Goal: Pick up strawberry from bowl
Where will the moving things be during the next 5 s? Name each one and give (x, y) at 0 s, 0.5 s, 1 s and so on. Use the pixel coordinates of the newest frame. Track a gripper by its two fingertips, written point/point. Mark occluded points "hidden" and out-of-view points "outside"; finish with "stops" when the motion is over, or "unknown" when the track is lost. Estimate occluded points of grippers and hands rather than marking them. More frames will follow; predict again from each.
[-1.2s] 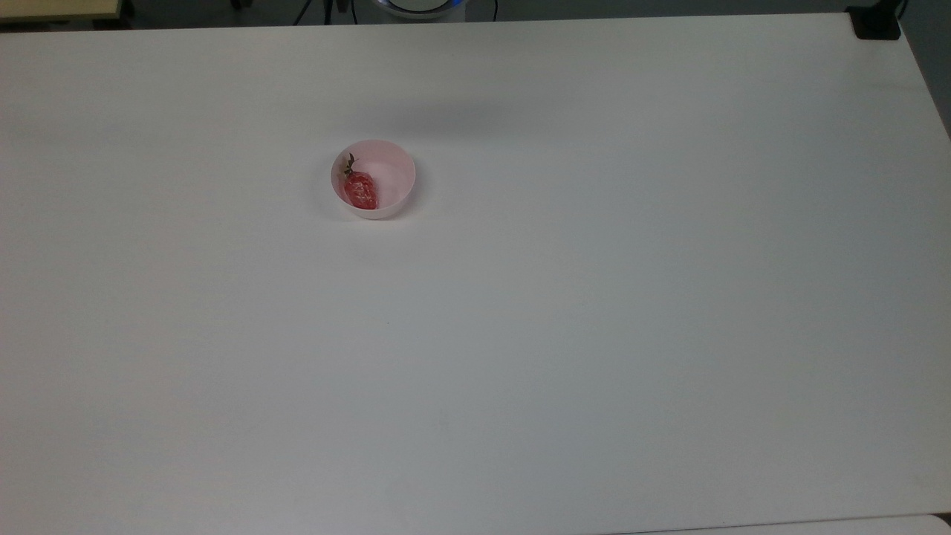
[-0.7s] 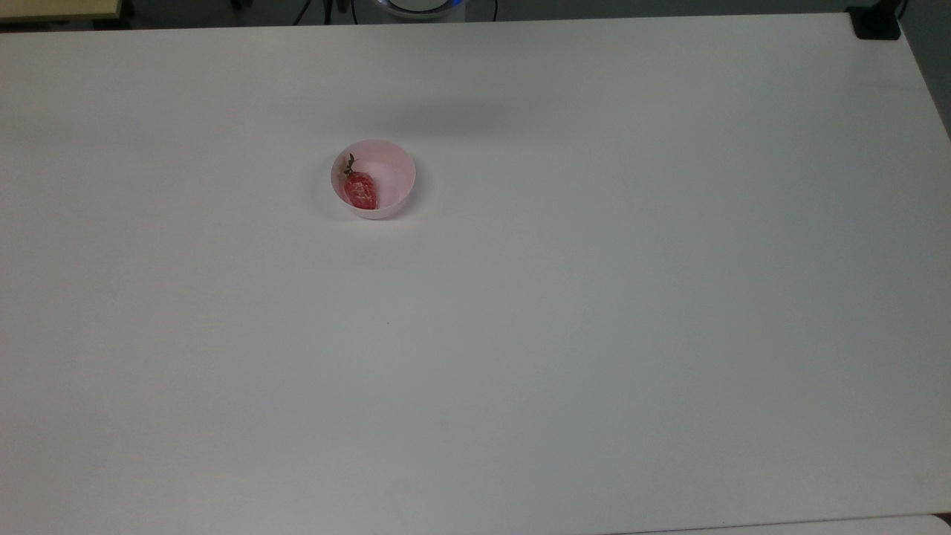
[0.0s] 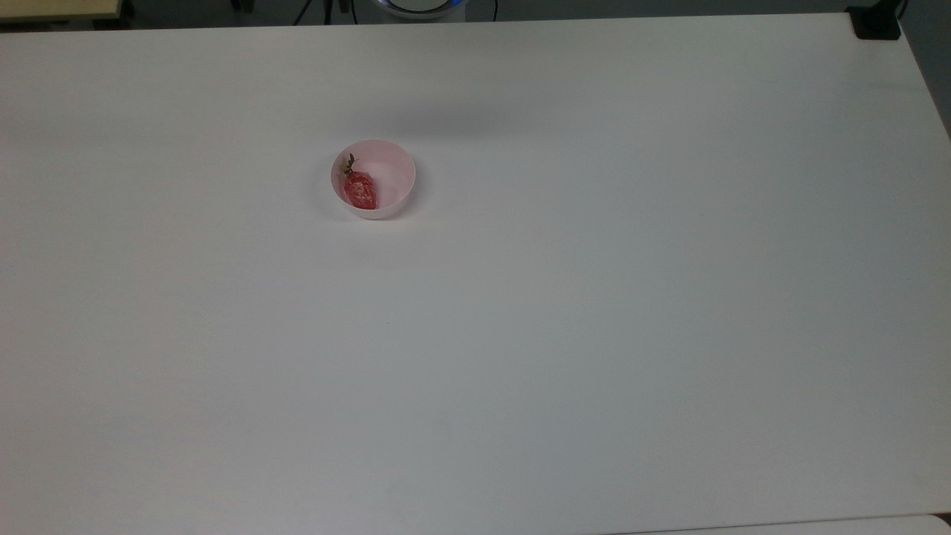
red strawberry: (358, 187) (358, 187) (358, 187) (358, 187) (358, 187) hidden hidden hidden (297, 161) (255, 177) (246, 196)
black two-finger gripper: (250, 12)/(343, 10) (274, 87)/(356, 69) (319, 145)/(384, 124) (351, 182)/(403, 162) (351, 193)/(395, 177) (348, 195)/(386, 181) (345, 193)/(379, 181) (342, 181)/(374, 172) (285, 179)/(319, 172) (243, 195)/(277, 189) (223, 200)/(267, 198)

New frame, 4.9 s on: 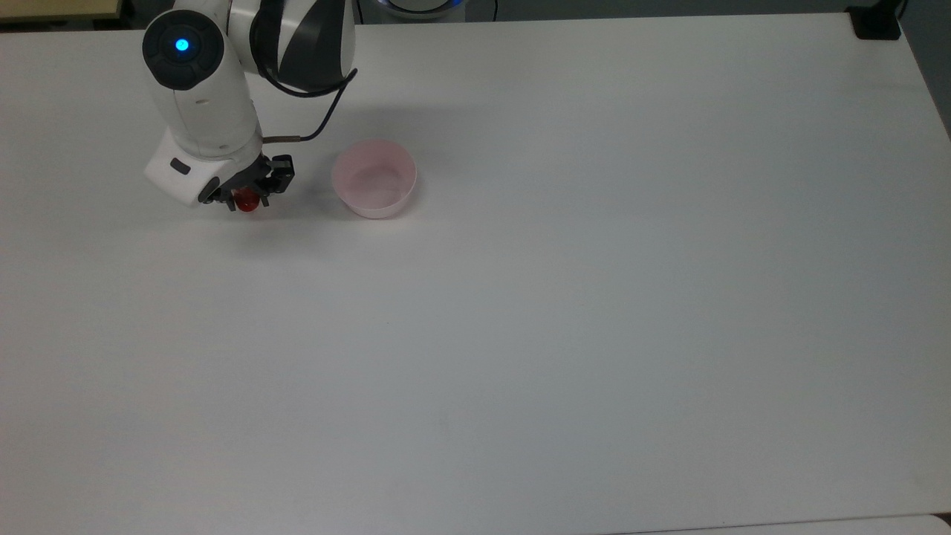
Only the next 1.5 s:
black two-finger gripper: (232, 210)/(266, 205) (192, 168)/(270, 174) (243, 63)/(332, 70) (279, 19)/(372, 25)

